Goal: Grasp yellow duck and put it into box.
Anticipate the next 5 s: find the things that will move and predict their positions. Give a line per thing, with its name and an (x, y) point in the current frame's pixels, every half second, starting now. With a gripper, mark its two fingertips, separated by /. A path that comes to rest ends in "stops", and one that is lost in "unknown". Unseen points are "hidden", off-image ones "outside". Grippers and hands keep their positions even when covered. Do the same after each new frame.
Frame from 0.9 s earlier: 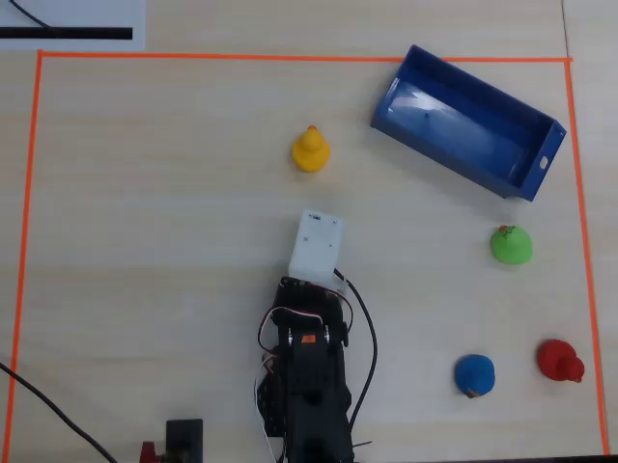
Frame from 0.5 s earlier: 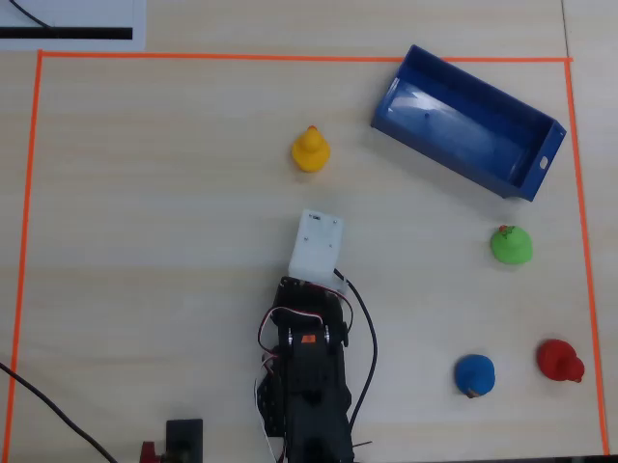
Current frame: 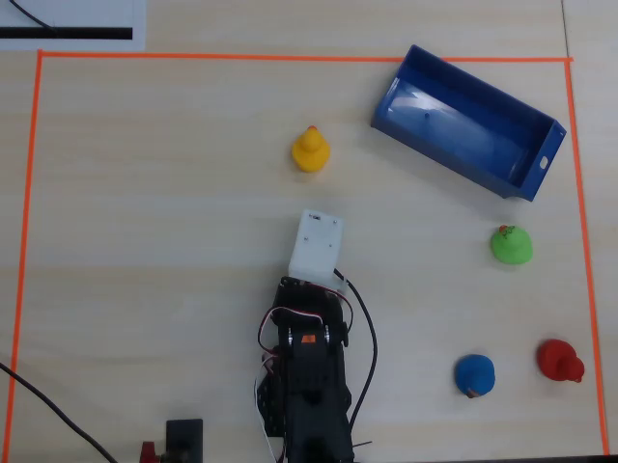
yellow rubber duck: (311, 150) (311, 150) (311, 150) (311, 150) (311, 150) (311, 150) (311, 150) (311, 150) (318, 149) (338, 143) (374, 101)
gripper: (303, 285)/(299, 284) (303, 285)/(299, 284) (303, 285)/(299, 284) (303, 285)/(299, 284) (303, 285)/(299, 284) (304, 283)/(303, 283) (314, 204)/(309, 202) (305, 131)/(287, 123) (333, 147)/(306, 131) (344, 139)/(339, 136) (387, 91)/(383, 87)

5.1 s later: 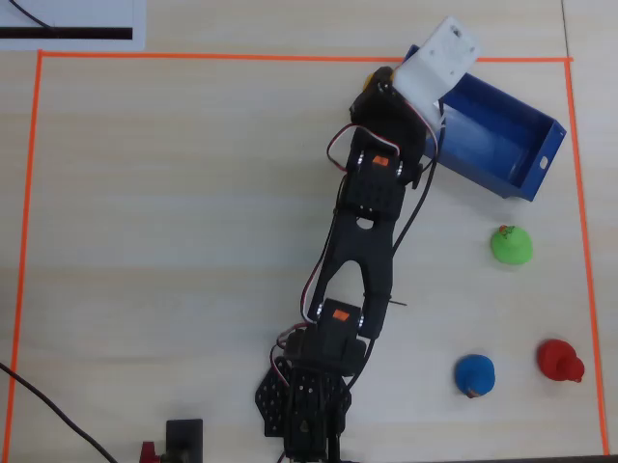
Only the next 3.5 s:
yellow rubber duck: (382, 91) (443, 101) (444, 123) (435, 120) stops
gripper: (407, 80)/(403, 76) (461, 87)/(458, 83) (461, 113)/(446, 91) (482, 82)/(481, 77) (323, 156)/(322, 156) (298, 269)/(298, 269) (299, 285)/(299, 285) (299, 286)/(298, 286)

